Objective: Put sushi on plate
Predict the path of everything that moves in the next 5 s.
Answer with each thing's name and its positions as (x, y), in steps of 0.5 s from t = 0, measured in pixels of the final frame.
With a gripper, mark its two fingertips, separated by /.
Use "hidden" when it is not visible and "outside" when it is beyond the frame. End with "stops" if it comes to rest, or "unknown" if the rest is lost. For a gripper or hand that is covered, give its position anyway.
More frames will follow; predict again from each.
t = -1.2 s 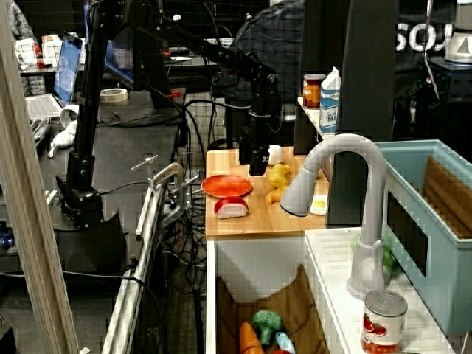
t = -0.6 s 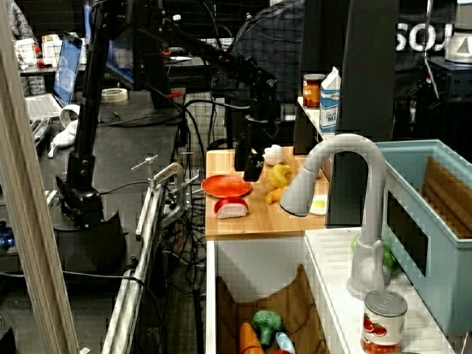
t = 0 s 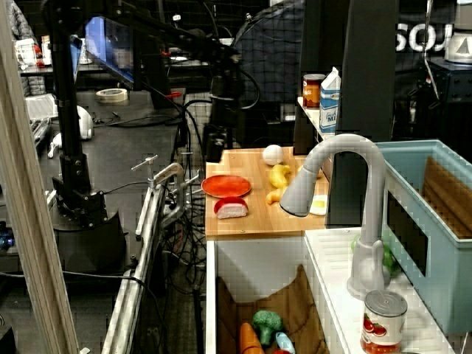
red and white sushi: (231, 208) (231, 208) (231, 208) (231, 208) (232, 207) (234, 187) (237, 167) (240, 145) (231, 145) (209, 164) (206, 173)
black robot gripper: (212, 161)/(206, 153) (205, 188)/(198, 180) (219, 197)/(209, 189) (229, 202)/(218, 194) (235, 203)/(224, 195) (236, 185)/(226, 178) (236, 168)/(227, 161) (237, 148)/(230, 142) (226, 148)/(224, 142) (200, 166)/(203, 161) (192, 174)/(196, 167)

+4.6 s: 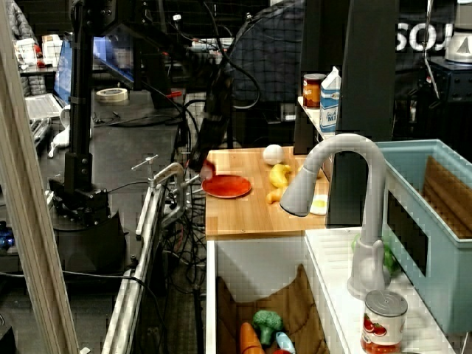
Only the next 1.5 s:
red and white sushi: (203, 169) (207, 174) (209, 178) (209, 178)

